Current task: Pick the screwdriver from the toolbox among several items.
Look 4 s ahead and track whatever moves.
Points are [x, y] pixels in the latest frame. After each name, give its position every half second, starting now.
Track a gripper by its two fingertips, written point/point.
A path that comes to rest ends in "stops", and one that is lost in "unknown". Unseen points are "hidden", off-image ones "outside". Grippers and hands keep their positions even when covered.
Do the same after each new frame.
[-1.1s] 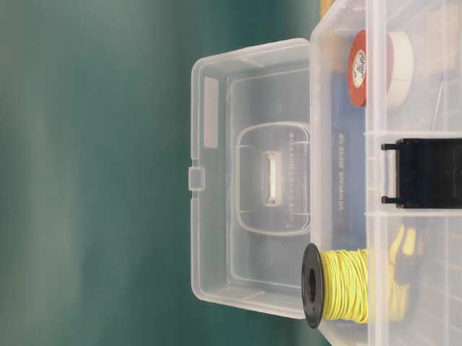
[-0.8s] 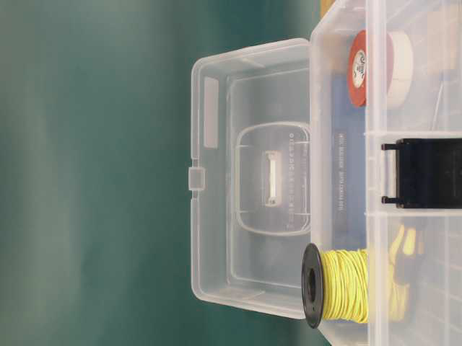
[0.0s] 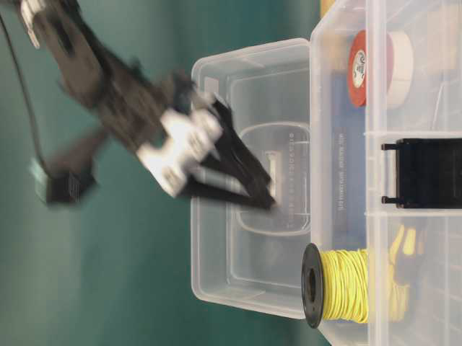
yellow and black screwdriver: [418, 196] [418, 197] [414, 207] [320, 194] [228, 192] hidden hidden hidden hidden
black and white robot gripper: [273, 208]/[275, 201] [405, 251]/[398, 236] [419, 256]/[409, 243] [332, 238]/[331, 226] [257, 251]/[261, 235] outside outside outside outside

